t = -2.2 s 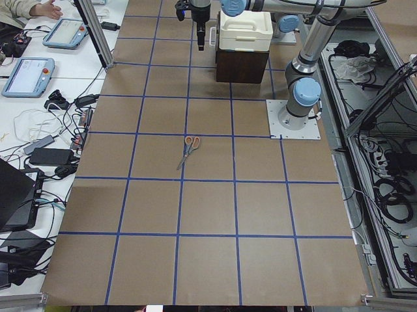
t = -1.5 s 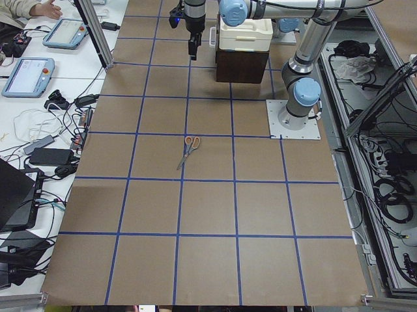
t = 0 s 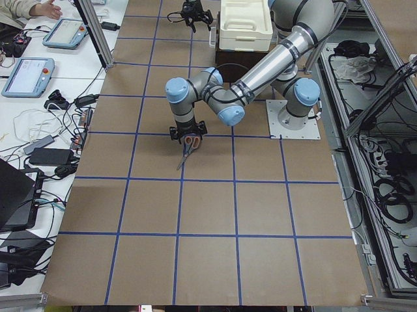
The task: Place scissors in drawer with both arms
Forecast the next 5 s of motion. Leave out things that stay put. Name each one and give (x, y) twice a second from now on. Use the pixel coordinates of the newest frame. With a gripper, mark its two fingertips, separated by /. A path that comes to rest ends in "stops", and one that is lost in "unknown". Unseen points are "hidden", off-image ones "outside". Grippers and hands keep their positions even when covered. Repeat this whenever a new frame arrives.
wooden drawer with white handle: (233, 44) (233, 44) (232, 43) (231, 43) (229, 43) (224, 43) (219, 42) (215, 43) (211, 43) (208, 43) (205, 44)
robot's left gripper: (182, 142)/(201, 138) (182, 149)/(200, 148) (182, 153)/(200, 155) (184, 152)/(200, 155) (184, 153)/(199, 155) (183, 150)/(197, 153) (183, 150)/(197, 153) (184, 150)/(196, 153) (186, 151)/(194, 153) (186, 151)/(192, 153) (184, 150)/(189, 151)
robot's right gripper: (211, 31)/(197, 33) (213, 35)/(199, 40) (213, 37)/(200, 42) (212, 38)/(200, 43) (208, 38)/(197, 42) (204, 40)/(193, 44) (199, 41)/(189, 45) (195, 43)/(184, 46) (191, 43)/(181, 46) (188, 43)/(178, 46) (186, 44)/(176, 46)

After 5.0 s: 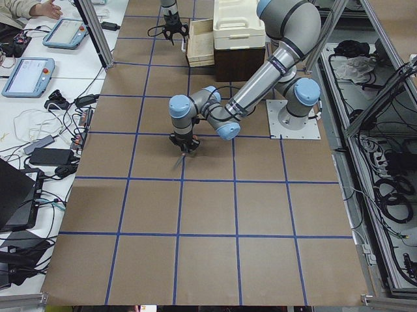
orange-handled scissors: (186, 148) (182, 141) (177, 134) (176, 115) (176, 91) (177, 71) (181, 55) (186, 44) (191, 40) (196, 38) (201, 39)
robot's left gripper: (184, 150)/(189, 151) (179, 148)/(185, 150) (175, 140)/(181, 143) (173, 119)/(179, 121) (174, 94)/(181, 96) (174, 75)/(180, 76) (178, 59)/(184, 59) (187, 46)/(193, 46) (192, 42)/(198, 41) (195, 40)/(201, 40) (201, 40)/(206, 39)
robot's right gripper: (186, 44)/(176, 46) (184, 44)/(174, 46) (182, 44)/(173, 46) (181, 43)/(171, 45) (182, 31)/(167, 31) (185, 14)/(169, 10) outside outside outside stops

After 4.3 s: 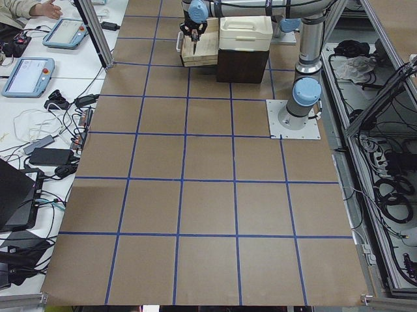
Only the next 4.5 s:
orange-handled scissors: (195, 38) (199, 39) (203, 40) stops
robot's left gripper: (194, 41)/(199, 40) (199, 40)/(205, 39) (202, 42)/(207, 41) (205, 43)/(210, 43) (201, 42)/(212, 41) (192, 37)/(206, 36) (180, 40)/(195, 37) (176, 51)/(189, 41) (184, 57)/(189, 44) (193, 53)/(195, 39)

